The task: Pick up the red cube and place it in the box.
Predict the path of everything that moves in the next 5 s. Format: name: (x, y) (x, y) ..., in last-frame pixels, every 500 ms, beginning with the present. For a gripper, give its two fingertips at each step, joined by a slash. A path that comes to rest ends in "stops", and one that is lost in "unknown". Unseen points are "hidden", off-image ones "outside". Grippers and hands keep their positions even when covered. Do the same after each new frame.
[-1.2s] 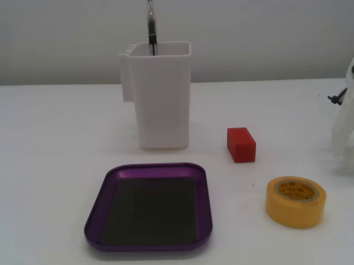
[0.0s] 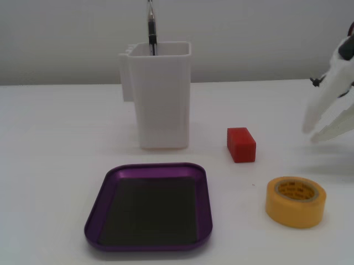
red block: (241, 145) (241, 145) (241, 145) (241, 145) (241, 145) (246, 145) (258, 139) (276, 117) (277, 105) (226, 119) (186, 136)
white robot gripper: (305, 131)/(312, 140) (274, 103)/(297, 124) (255, 92)/(285, 102) (232, 104)/(265, 111) (228, 138)/(273, 141) (230, 147)/(269, 149) (244, 152)/(275, 152) (263, 130)/(295, 132) (261, 117)/(298, 123) (205, 131)/(241, 139) (166, 149)/(199, 156)

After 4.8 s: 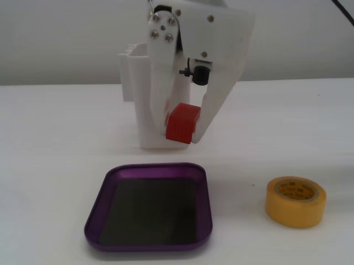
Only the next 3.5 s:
red block: (183, 123) (186, 153) (181, 169) (176, 168) (181, 189) (183, 197) stops
white robot gripper: (164, 135)/(195, 142) (165, 167)/(200, 174) (159, 185)/(196, 190) (155, 185)/(192, 190) (135, 125)/(205, 139) (165, 99)/(242, 121) (227, 97)/(294, 125) (289, 94)/(346, 130)

